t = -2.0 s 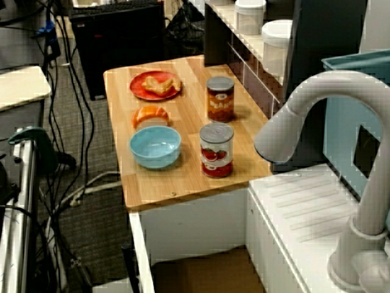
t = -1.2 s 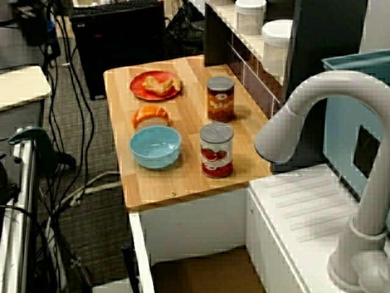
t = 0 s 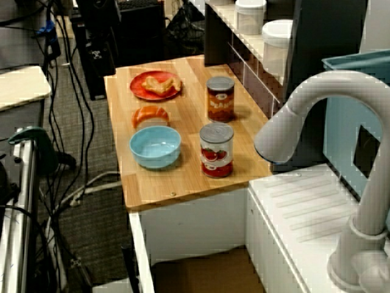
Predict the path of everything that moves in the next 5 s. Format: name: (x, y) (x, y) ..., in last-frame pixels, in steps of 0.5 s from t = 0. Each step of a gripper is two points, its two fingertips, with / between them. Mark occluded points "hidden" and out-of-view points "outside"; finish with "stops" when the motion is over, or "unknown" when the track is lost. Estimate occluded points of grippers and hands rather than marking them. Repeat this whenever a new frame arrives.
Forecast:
salmon sushi toy: (151, 118) (151, 118) (151, 118) (151, 118) (151, 118) (151, 118) (150, 118) (150, 118) (150, 118) (150, 101) (144, 89)
black robot gripper: (107, 75)/(114, 57) (112, 82)/(119, 63) (119, 89)/(124, 70) (121, 92)/(126, 72) (129, 102)/(134, 77) (139, 115)/(144, 83) (146, 124)/(152, 91) (151, 127)/(155, 100) (155, 129)/(158, 110) (156, 113)/(161, 92) (151, 102)/(155, 80)

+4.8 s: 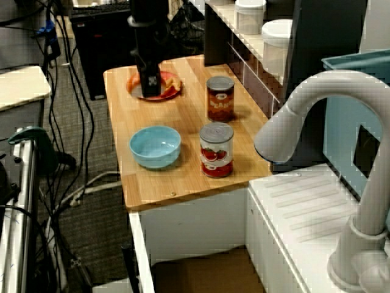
salmon sushi toy: (145, 84) (142, 97) (143, 115) (142, 133) (142, 134) (148, 128) (152, 132) (154, 140) (157, 147) (158, 150) (159, 151)
black robot gripper: (152, 96)/(156, 75) (149, 111)/(154, 87) (149, 132)/(155, 106) (147, 149)/(154, 122) (148, 149)/(155, 122) (154, 143)/(161, 117) (158, 146)/(165, 118) (161, 151)/(169, 121) (164, 156)/(172, 124) (165, 152)/(174, 117) (165, 142)/(175, 102)

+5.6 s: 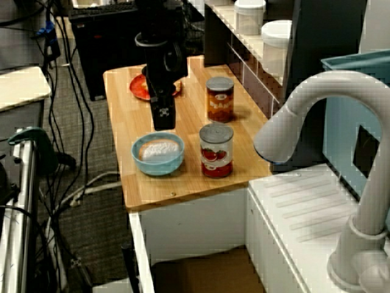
red and white tomato can: (216, 150) (216, 150) (216, 150) (216, 150) (216, 150) (214, 149) (210, 148) (206, 147) (201, 142) (193, 130) (184, 120)
black robot gripper: (165, 129)/(175, 85) (169, 150)/(183, 122) (172, 163)/(186, 137) (184, 178)/(201, 153) (197, 186)/(218, 163) (206, 183)/(226, 165) (211, 180)/(226, 167) (216, 177)/(226, 170) (216, 169)/(223, 165) (208, 154)/(215, 150) (199, 137)/(205, 134)

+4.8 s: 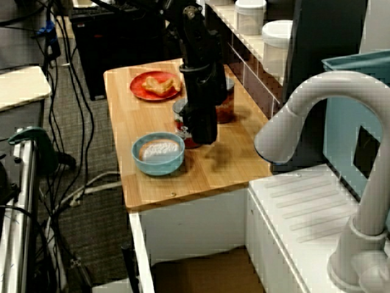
red and white tomato can: (189, 123) (175, 114) (162, 106) (155, 103) stops
black robot gripper: (204, 144)/(210, 140) (192, 127)/(198, 124) (180, 110)/(186, 107) (174, 99)/(181, 96) (175, 95)/(182, 93) (166, 86)/(172, 84) (156, 77)/(163, 75) (145, 71)/(152, 69) (126, 76)/(133, 73) (121, 85)/(127, 82) (125, 96)/(131, 94)

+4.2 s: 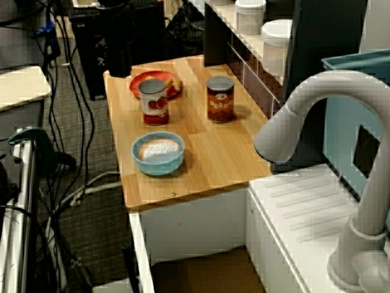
red and white tomato can: (154, 103) (154, 103) (155, 103) (160, 103) (186, 103) (192, 102) stops
black robot gripper: (118, 78)/(125, 75) (123, 89)/(129, 87) (127, 101)/(133, 98) (135, 112)/(140, 109) (160, 121)/(163, 117) (166, 121)/(168, 117) (155, 118)/(158, 114) (142, 107)/(145, 101) (135, 92)/(141, 77) (143, 86)/(151, 70) (147, 84)/(155, 69)

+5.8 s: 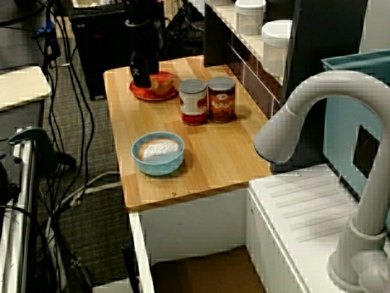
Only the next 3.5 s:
toy chicken wing: (161, 85) (161, 85) (161, 85) (162, 84) (161, 79) (160, 65) (161, 62) (159, 80)
black robot gripper: (143, 88)/(153, 74) (143, 91)/(152, 77) (145, 93)/(153, 79) (147, 95)/(153, 82) (144, 90)/(151, 78) (140, 76)/(149, 64) (139, 73)/(149, 62) (134, 91)/(148, 78)

